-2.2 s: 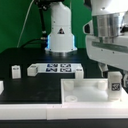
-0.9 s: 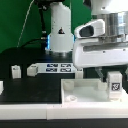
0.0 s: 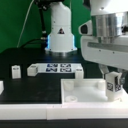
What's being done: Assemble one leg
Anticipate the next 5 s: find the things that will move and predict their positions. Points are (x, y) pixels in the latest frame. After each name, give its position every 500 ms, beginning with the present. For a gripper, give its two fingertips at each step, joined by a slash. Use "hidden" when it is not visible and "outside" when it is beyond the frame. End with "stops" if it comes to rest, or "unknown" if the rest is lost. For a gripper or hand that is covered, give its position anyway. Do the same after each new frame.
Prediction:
robot gripper: (106, 79)/(118, 85) (110, 78)/(117, 86) (106, 79)/(123, 84) (103, 80)/(127, 83) (104, 82)/(127, 82) (106, 83)/(124, 82) (107, 81)/(120, 84) (109, 79)/(118, 87) (107, 78)/(123, 89) (105, 81)/(126, 85) (102, 84)/(127, 83)

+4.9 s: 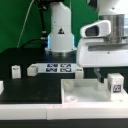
robot gripper: (102, 83)/(127, 83) (103, 85)/(126, 82) (107, 84)/(122, 82) (105, 82)/(120, 86) (108, 81)/(120, 88) (111, 79)/(120, 90) (106, 80)/(127, 88) (103, 84)/(127, 84) (102, 85)/(127, 84) (108, 84)/(123, 85) (108, 82)/(121, 86)

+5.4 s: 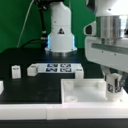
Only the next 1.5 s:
white table leg with tags: (114, 88) (115, 88) (113, 88) (111, 88)
white square tabletop: (92, 92) (91, 92) (90, 92) (89, 91)
robot gripper: (107, 81)/(119, 87) (113, 80)/(115, 88) (113, 80)/(112, 88) (113, 80)/(109, 88)

